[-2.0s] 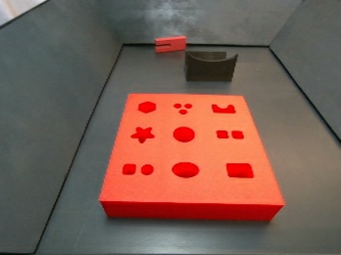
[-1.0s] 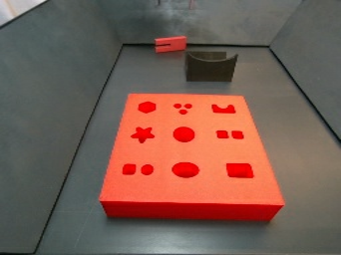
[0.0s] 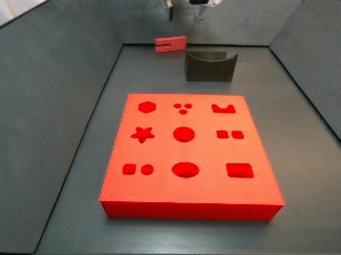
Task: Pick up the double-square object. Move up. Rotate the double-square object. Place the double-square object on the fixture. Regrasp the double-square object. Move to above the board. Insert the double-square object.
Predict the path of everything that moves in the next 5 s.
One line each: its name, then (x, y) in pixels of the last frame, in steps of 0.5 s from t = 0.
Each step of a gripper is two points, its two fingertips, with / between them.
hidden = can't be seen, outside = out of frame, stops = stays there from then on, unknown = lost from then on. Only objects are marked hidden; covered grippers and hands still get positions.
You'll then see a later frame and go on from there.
red double-square peg: (170, 44) (170, 44) (171, 45) (173, 47) (171, 47) (170, 45) (169, 34) (157, 27) (147, 26) (146, 25) (146, 23)
gripper: (196, 28)/(173, 22) (188, 35)/(166, 28) (187, 49)/(168, 41) (182, 49)/(174, 45) (180, 48)/(172, 45) (180, 49)/(171, 45) (180, 34)/(171, 31) (165, 28)/(156, 25) (159, 30)/(150, 26) (157, 30)/(151, 25) (155, 30)/(154, 25)

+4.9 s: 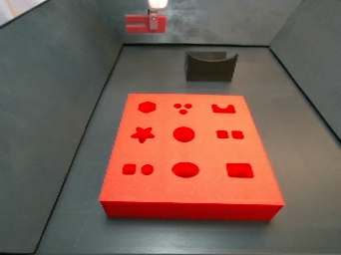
red double-square peg: (146, 23) (146, 23) (147, 22) (150, 21) (151, 21) (153, 21) (153, 31) (153, 48) (154, 55) stops
gripper: (155, 30)/(153, 25) (153, 30)/(156, 25) (151, 30)/(158, 25) (149, 29)/(160, 26) (148, 28)/(161, 26) (147, 27)/(161, 27) (147, 37)/(161, 37) (148, 54)/(161, 54) (149, 61)/(161, 61) (149, 61)/(161, 61) (141, 56)/(169, 56)

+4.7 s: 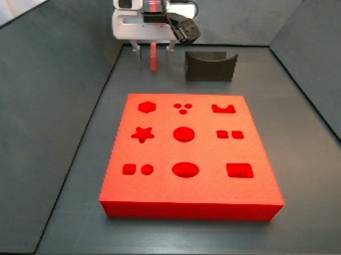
gripper: (143, 61)/(167, 61) (141, 49)/(170, 49) (139, 29)/(170, 29) (138, 29)/(168, 25) (140, 31)/(165, 24) (144, 33)/(161, 23) (149, 34)/(157, 22) (155, 34)/(152, 22) (160, 34)/(147, 23) (165, 33)/(142, 24) (167, 31)/(139, 25)

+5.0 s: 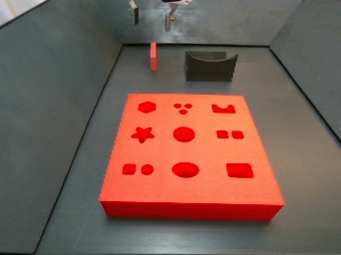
red double-square peg: (153, 56) (153, 56) (153, 56) (153, 56) (153, 56) (153, 48) (153, 32) (153, 15) (153, 0) (165, 1) (184, 3)
gripper: (167, 31)/(139, 25) (169, 29)/(138, 27) (168, 36)/(138, 35) (167, 54)/(139, 52) (168, 66)/(141, 64) (161, 57)/(148, 57) (161, 43)/(148, 43) (161, 23)/(147, 23) outside (175, 8)/(158, 9) (197, 17)/(178, 18)

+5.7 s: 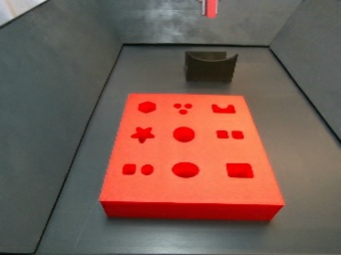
red double-square peg: (212, 2) (215, 0) (214, 3) (212, 20) (212, 41) (211, 53) stops
gripper: (219, 14)/(201, 16) (226, 7)/(209, 9) (226, 7)/(209, 7) (223, 22)/(207, 22) (221, 50)/(206, 49) (221, 57)/(206, 57) (232, 50)/(199, 50) (238, 23)/(203, 22) (244, 5)/(206, 2) (245, 3)/outside (243, 3)/outside

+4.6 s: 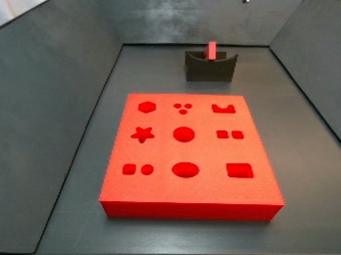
red double-square peg: (210, 54) (210, 54) (210, 54) (210, 54) (210, 54) (210, 54) (210, 54) (210, 54) hidden hidden (217, 27)
gripper: (245, 3)/outside (243, 3)/outside outside outside outside (235, 1)/(198, 0) (228, 28)/(195, 28) (225, 48)/(194, 48) (225, 57)/(195, 57) (219, 54)/(205, 54) (225, 31)/(209, 31)

